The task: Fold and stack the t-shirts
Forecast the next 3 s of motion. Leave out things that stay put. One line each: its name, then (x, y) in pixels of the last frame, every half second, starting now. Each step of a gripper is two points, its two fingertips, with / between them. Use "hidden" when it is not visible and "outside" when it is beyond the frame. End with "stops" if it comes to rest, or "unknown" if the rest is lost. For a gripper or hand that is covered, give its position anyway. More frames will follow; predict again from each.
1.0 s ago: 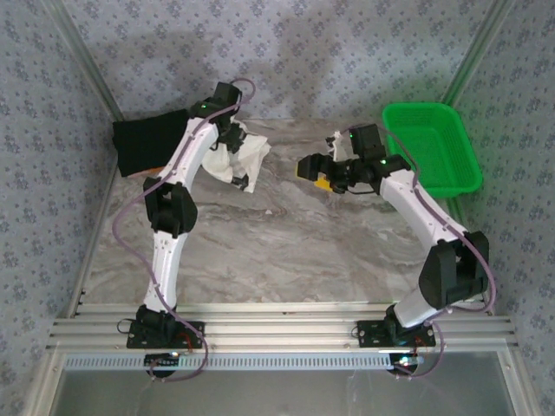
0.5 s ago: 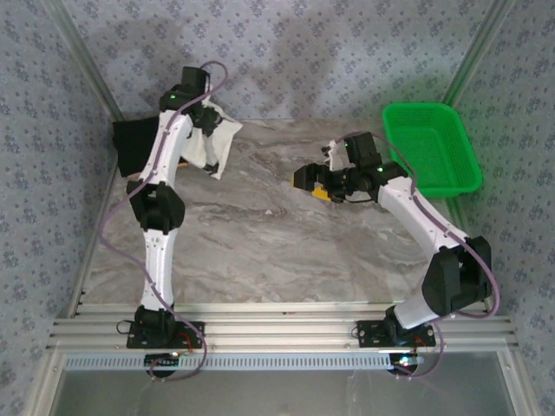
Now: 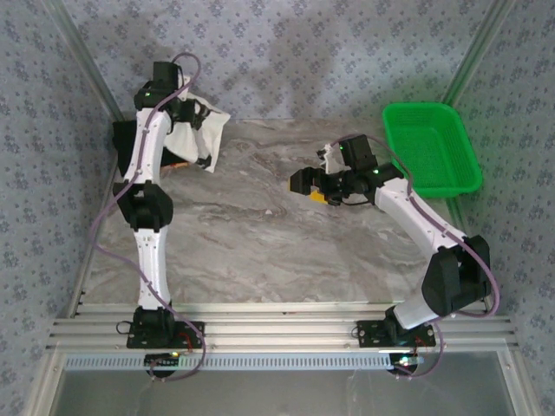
white printed t-shirt: (195, 131) (176, 123) (165, 141) (164, 146) stops
robot's left gripper: (182, 113)/(183, 113) (162, 105)/(163, 105) (131, 124)/(145, 118) (101, 112)/(131, 99) (139, 202)/(170, 192) (155, 211)/(183, 205) (156, 203)/(185, 199)
robot's right gripper: (289, 189)/(310, 197) (284, 192)/(306, 201) (278, 194)/(300, 202) (299, 200)/(323, 207) (379, 224)/(410, 233) (376, 206)/(405, 212) (370, 196)/(399, 198)

